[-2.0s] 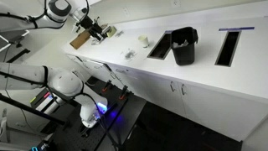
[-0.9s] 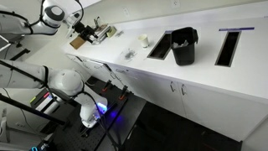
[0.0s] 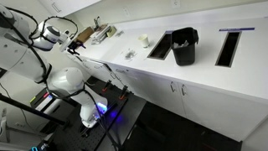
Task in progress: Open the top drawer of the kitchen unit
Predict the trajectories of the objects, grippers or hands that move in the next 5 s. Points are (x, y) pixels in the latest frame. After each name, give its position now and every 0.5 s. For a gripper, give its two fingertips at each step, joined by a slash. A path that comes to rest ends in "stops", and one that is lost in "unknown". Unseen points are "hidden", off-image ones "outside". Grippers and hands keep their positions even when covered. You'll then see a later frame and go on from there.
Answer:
gripper: (85, 48)/(80, 54) (85, 48)/(80, 55) (79, 56)/(75, 63) (80, 64)/(77, 71) (85, 68)/(83, 75) (86, 69)/(85, 75) (88, 70)/(88, 76) (89, 69)/(91, 75) (89, 69)/(92, 75) (92, 68)/(95, 74) (94, 66)/(98, 72)

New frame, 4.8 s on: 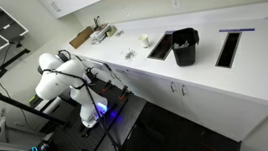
white-fronted wooden drawer: (98, 66) (98, 66) (98, 66) (98, 66) (97, 67) (96, 69) (93, 72) stops
gripper: (94, 67)/(98, 73) (94, 65)/(98, 71) (95, 65)/(98, 68) (97, 67)/(98, 68) (96, 68)/(97, 69) (90, 75)/(90, 75) (84, 81)/(85, 81) (83, 81)/(84, 82) (78, 78)/(80, 83) (73, 80)/(75, 86) (73, 75)/(73, 82)

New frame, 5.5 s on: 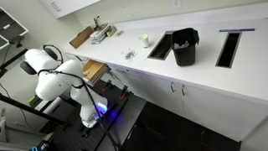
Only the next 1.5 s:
gripper: (74, 70)/(75, 76) (72, 69)/(72, 75) (72, 63)/(69, 69) (70, 60)/(66, 66)

